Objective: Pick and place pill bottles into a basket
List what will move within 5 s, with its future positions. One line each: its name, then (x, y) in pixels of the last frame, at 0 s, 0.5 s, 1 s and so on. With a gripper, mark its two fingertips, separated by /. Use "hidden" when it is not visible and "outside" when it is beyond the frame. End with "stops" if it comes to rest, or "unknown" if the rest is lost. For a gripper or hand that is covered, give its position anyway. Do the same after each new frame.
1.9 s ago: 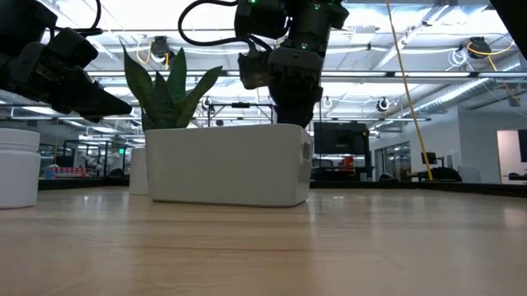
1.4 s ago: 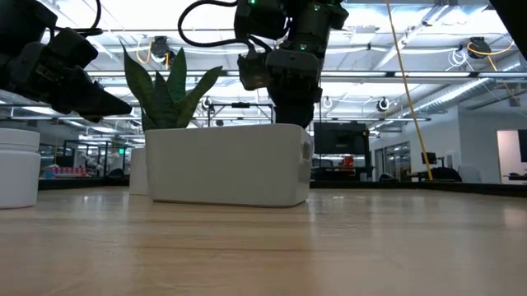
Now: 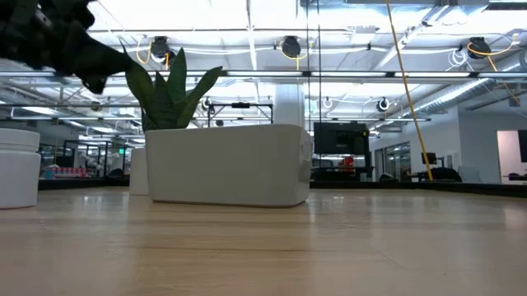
robot's left gripper: (132, 63)/(129, 59) (118, 62)/(115, 59) (43, 36)/(40, 33) outside (38, 93)/(0, 64) (57, 126)/(18, 115) (39, 124)/outside (41, 124)/outside (8, 154)/outside (20, 156)/outside (33, 156)/outside
robot's right gripper: outside (296, 15)/(306, 21) (299, 11)/(308, 17) (298, 9)/(307, 15) (297, 8)/(306, 14) stops

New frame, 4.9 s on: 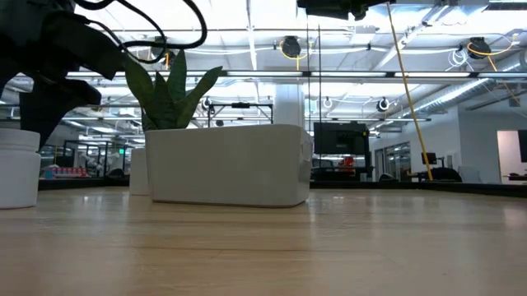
white pill bottle: (14, 168) (14, 167) (13, 167) (26, 155) (92, 97) (153, 86) (193, 96) (199, 131) (203, 150) hidden hidden
robot's left gripper: (28, 156)/outside (44, 156)/outside (42, 155)/(12, 151) (36, 149)/(5, 145) (109, 88)/(91, 84) (177, 68)/(167, 64) (210, 79)/(202, 75) (211, 122)/(201, 120) (221, 140)/(210, 139) (217, 142)/(205, 140) (218, 142)/(206, 139)

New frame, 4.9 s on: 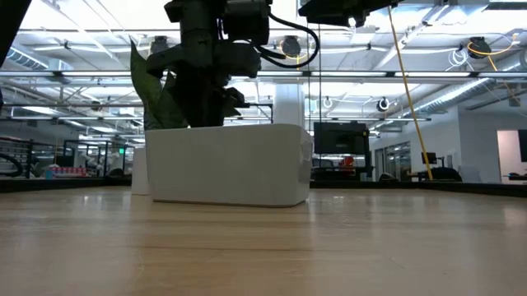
robot's left gripper: (218, 142)/(206, 139) (218, 143)/(207, 141) (211, 144)/(199, 142) (216, 144)/(198, 142) (241, 119)/(227, 116) (205, 45)/(182, 21) (59, 48)/outside outside outside outside outside
robot's right gripper: (297, 14)/(305, 21) (297, 14)/(305, 21) (297, 14)/(305, 21) (297, 14)/(305, 21) (298, 14)/(305, 21) (302, 14)/(309, 21) (302, 11)/(310, 20) (302, 3)/(309, 13) outside/(309, 10) outside/(309, 10) outside/(308, 7)

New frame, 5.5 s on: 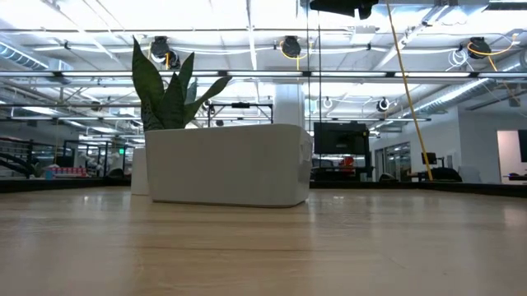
white pill bottle: hidden hidden hidden hidden hidden (10, 99) (170, 23) (190, 73) (190, 94) (190, 116) (185, 134)
robot's left gripper: outside outside outside outside outside (9, 64)/outside (167, 5)/outside (192, 58)/(180, 53) (194, 95)/(179, 90) (194, 109)/(178, 103) (196, 111)/(180, 104)

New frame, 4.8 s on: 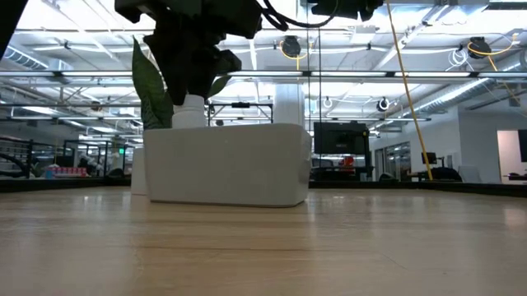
white pill bottle: (189, 128) (183, 136) hidden hidden hidden hidden hidden hidden hidden hidden hidden
white rectangular basket: (227, 165) (220, 165) (212, 165) stops
robot's left gripper: (196, 110)/(181, 104) (171, 140)/(153, 134) (172, 149)/(154, 144) (183, 150)/(151, 146) (182, 147)/(150, 140) (208, 72)/(183, 58) outside outside (113, 49)/(107, 37) (116, 51)/(109, 33) (113, 67)/(87, 46)
robot's right gripper: (305, 0)/(310, 11) outside/(310, 11) outside/(310, 10) outside/(310, 11) (305, 2)/(311, 12) (305, 0)/(311, 10) outside outside outside outside outside/(423, 14)

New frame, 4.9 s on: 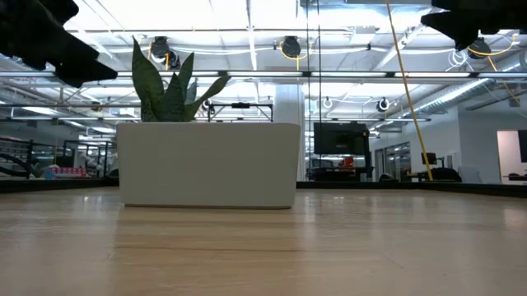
robot's left gripper: (117, 73)/(99, 54) (107, 61)/(74, 38) (101, 57)/(59, 34) (101, 83)/(59, 61) (122, 84)/(98, 70) (139, 89)/(125, 78) (134, 88)/(113, 74) (136, 90)/(115, 76) (136, 90)/(115, 76) (136, 90)/(116, 77) (140, 97)/(126, 85)
robot's right gripper: (430, 0)/(420, 17) (429, 21)/(417, 39) (436, 31)/(416, 53) (436, 27)/(416, 49) (440, 30)/(418, 51) (440, 34)/(418, 54) (419, 58)/(410, 72) (425, 67)/(409, 83) (427, 67)/(408, 84) (402, 84)/(395, 96) (402, 85)/(394, 97)

